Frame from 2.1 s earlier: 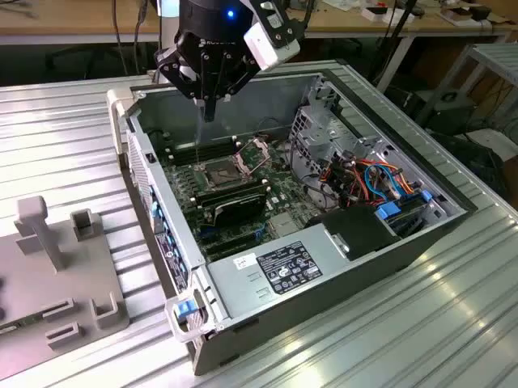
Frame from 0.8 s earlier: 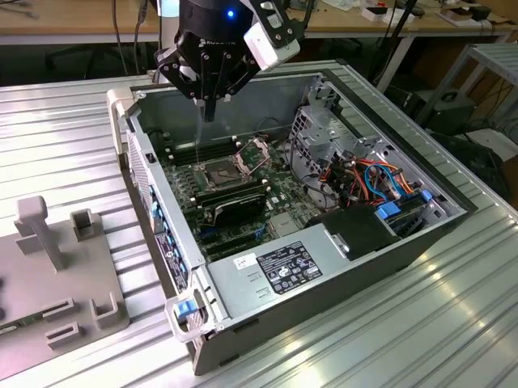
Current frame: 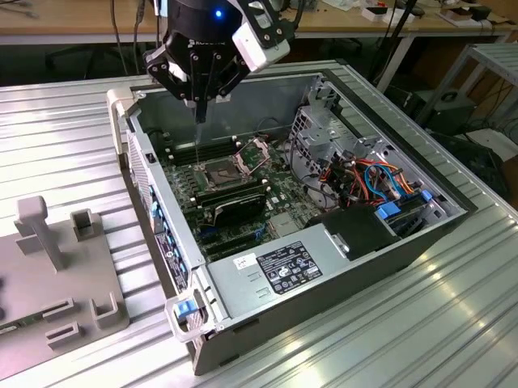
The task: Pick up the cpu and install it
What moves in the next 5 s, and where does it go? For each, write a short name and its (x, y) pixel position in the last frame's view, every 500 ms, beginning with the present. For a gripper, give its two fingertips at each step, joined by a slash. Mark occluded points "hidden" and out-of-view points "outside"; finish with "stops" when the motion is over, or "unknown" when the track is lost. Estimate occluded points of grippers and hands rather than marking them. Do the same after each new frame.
gripper: (198, 119)/(198, 119) (196, 120)/(196, 120) (196, 120)/(196, 120) (195, 120)/(195, 120) (192, 120)/(192, 120) (186, 121)/(186, 121) (175, 123)/(175, 123) (165, 125)/(165, 125) (155, 126)/(155, 126) (149, 127)/(148, 128) (143, 128)/(143, 128)

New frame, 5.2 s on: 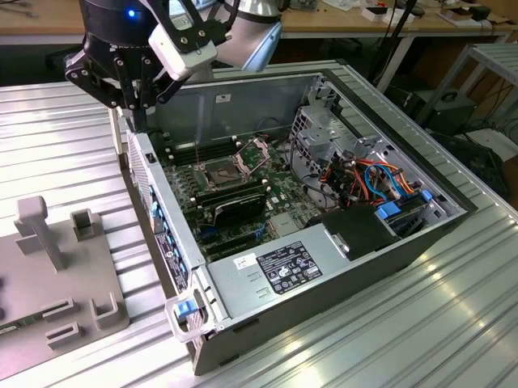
gripper: (139, 129)/(139, 129) (131, 130)/(131, 130) (122, 132)/(122, 132) (114, 133)/(113, 133) (105, 135)/(104, 135) (93, 137)/(92, 137) (82, 138)/(82, 139) (71, 140)/(70, 140) (58, 142)/(58, 143) stops

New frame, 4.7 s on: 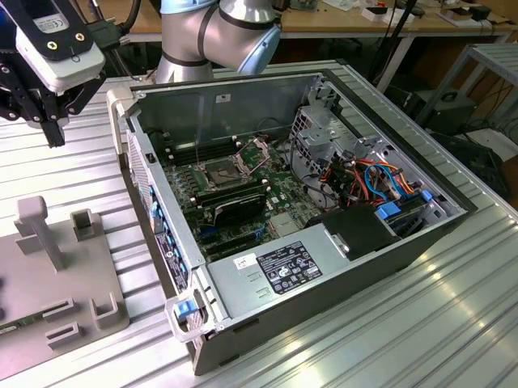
gripper: (57, 143)/(57, 143) (53, 143)/(52, 143) (48, 144)/(47, 144) (44, 145)/(43, 145) (42, 145)/(42, 145) (42, 145)/(41, 145) (40, 145)/(40, 146) (34, 147)/(33, 147) (25, 148)/(24, 148) (10, 151)/(10, 151) outside

